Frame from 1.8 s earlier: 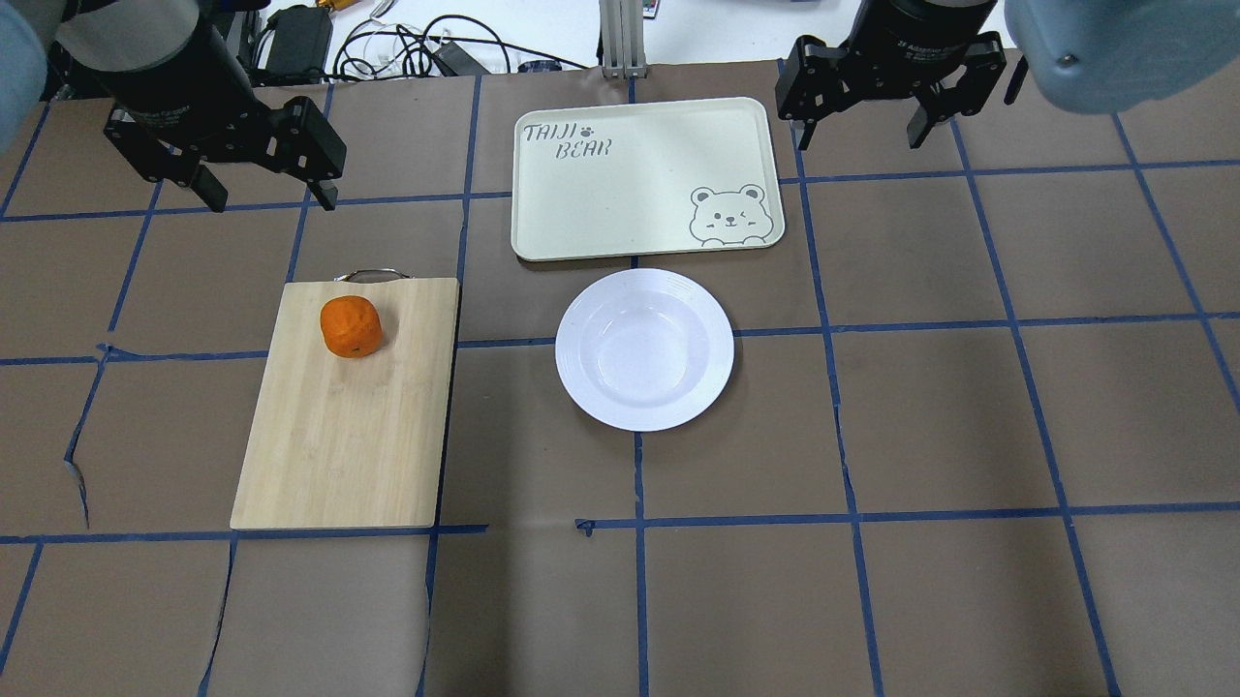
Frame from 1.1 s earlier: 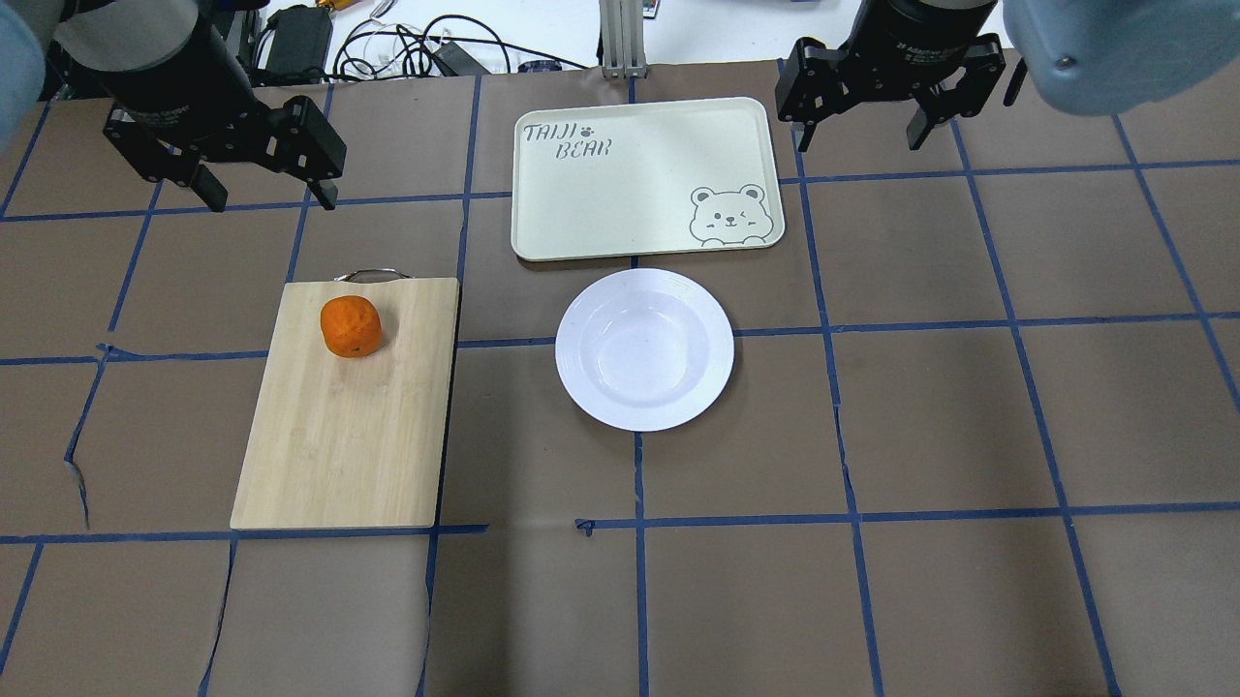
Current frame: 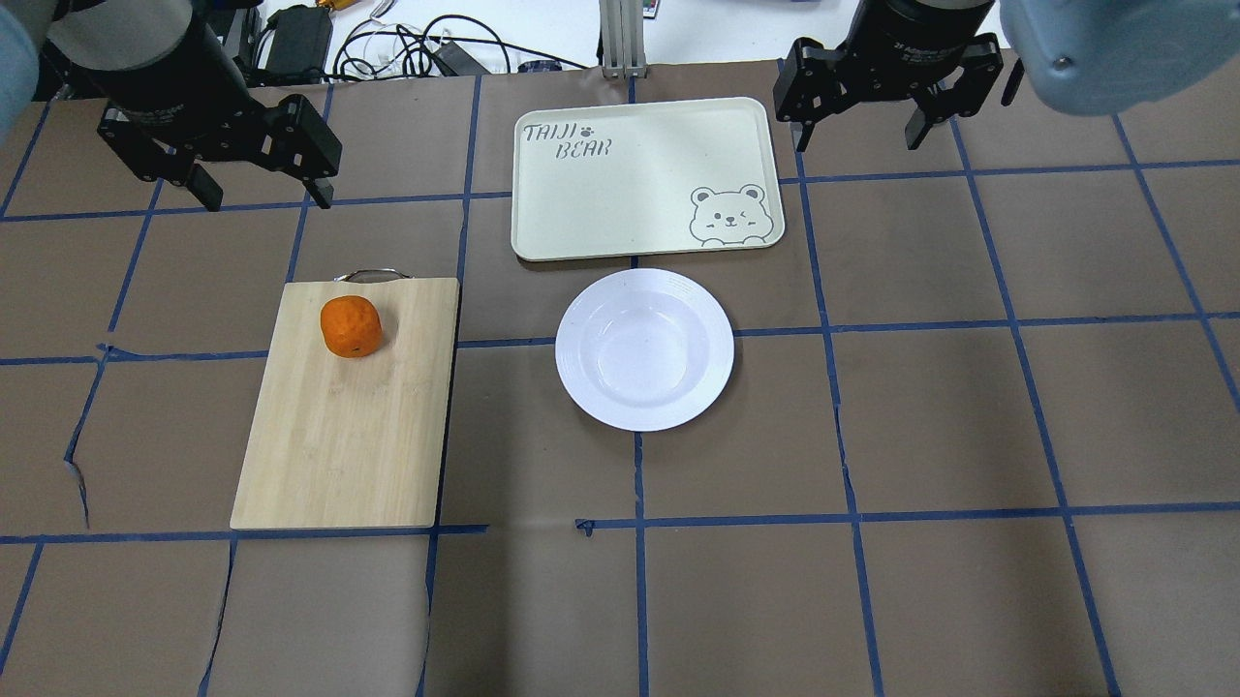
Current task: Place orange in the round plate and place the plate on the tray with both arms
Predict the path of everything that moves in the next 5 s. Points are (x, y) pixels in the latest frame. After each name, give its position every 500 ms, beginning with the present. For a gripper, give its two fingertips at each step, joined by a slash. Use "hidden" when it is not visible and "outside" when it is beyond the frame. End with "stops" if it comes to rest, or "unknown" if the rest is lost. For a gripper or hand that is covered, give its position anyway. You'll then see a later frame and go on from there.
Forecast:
orange: (351, 325) (351, 325) (351, 325) (351, 325) (351, 325) (351, 325) (351, 325) (351, 325) (396, 285) (516, 285) (613, 323)
robot's left gripper: (222, 204)/(323, 200) (217, 202)/(319, 198) (210, 190)/(308, 184) (219, 250)/(305, 237) (254, 278)/(330, 260) (291, 316)/(360, 295) (315, 330)/(381, 308) (328, 335)/(379, 318) (347, 293)/(398, 274) (502, 292)/(550, 265) (588, 337)/(636, 309)

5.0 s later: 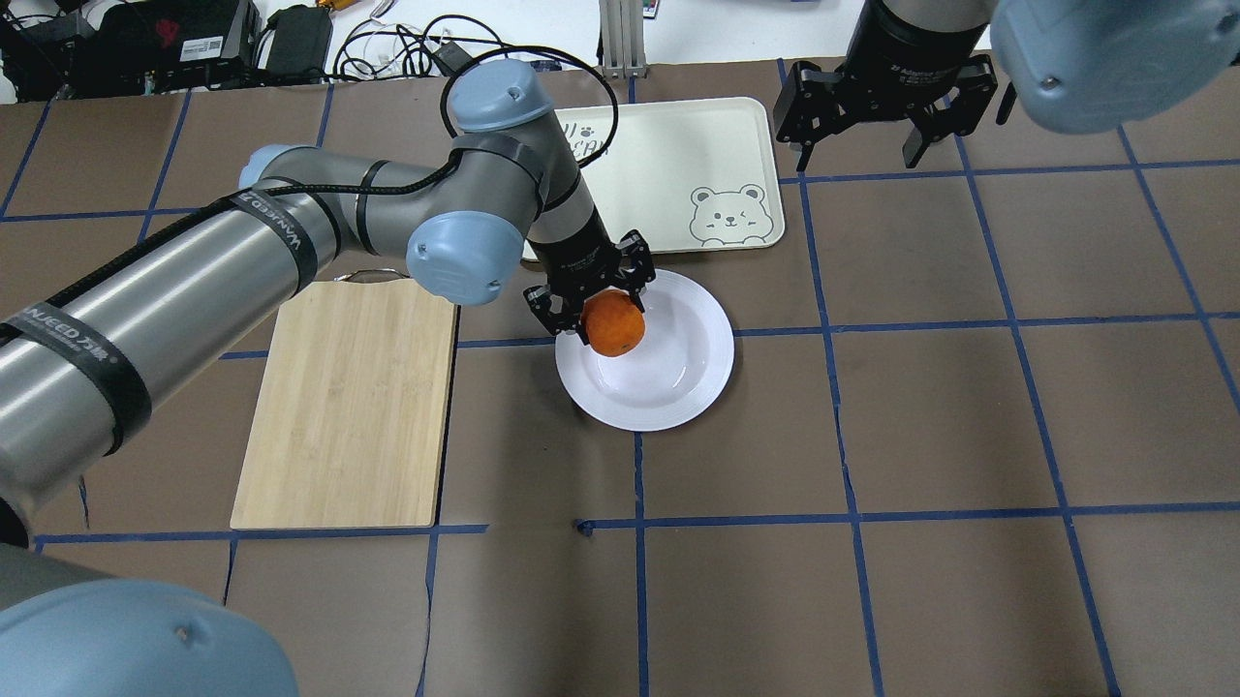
orange: (612, 323) (627, 331) (641, 339) (641, 339) (641, 339) (641, 339) (641, 339) (640, 340) (638, 341) (631, 340) (601, 320)
white round plate: (645, 348) (645, 348) (645, 348) (645, 348) (645, 348) (645, 348) (645, 348) (644, 348) (643, 348) (640, 346) (632, 321)
robot's left gripper: (587, 336)/(635, 308) (610, 347)/(666, 315) (542, 283)/(612, 258) (429, 182)/(505, 156) (322, 153)/(404, 124) (298, 222)/(386, 205) (288, 247)/(379, 233) (284, 249)/(375, 236) (284, 251)/(376, 240) stops
robot's right gripper: (803, 162)/(902, 160) (803, 163)/(902, 160) (802, 163)/(902, 160) (786, 168)/(883, 168) (706, 207)/(780, 218) (683, 286)/(744, 296) (687, 331)/(746, 339) (678, 344)/(733, 354) (677, 355)/(715, 363) (689, 356)/(699, 358) (681, 327)/(686, 329)

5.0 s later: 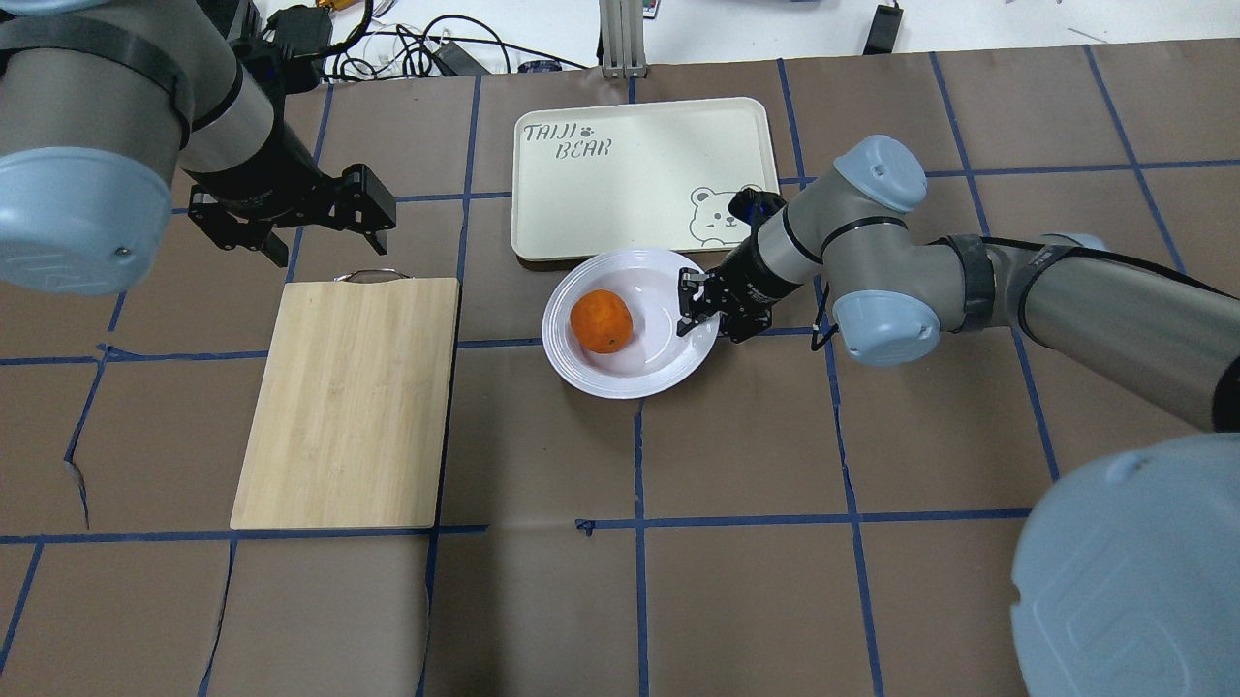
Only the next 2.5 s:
orange: (601, 321) (598, 229) (602, 170) (616, 172) (622, 171) (628, 170)
white round plate: (632, 323) (632, 231) (635, 171) (643, 172) stops
robot's right gripper: (681, 328)/(686, 330) (673, 253)/(677, 255) (684, 174)/(687, 176) (690, 181)/(701, 187) (712, 138)/(759, 159) (776, 128)/(856, 138)

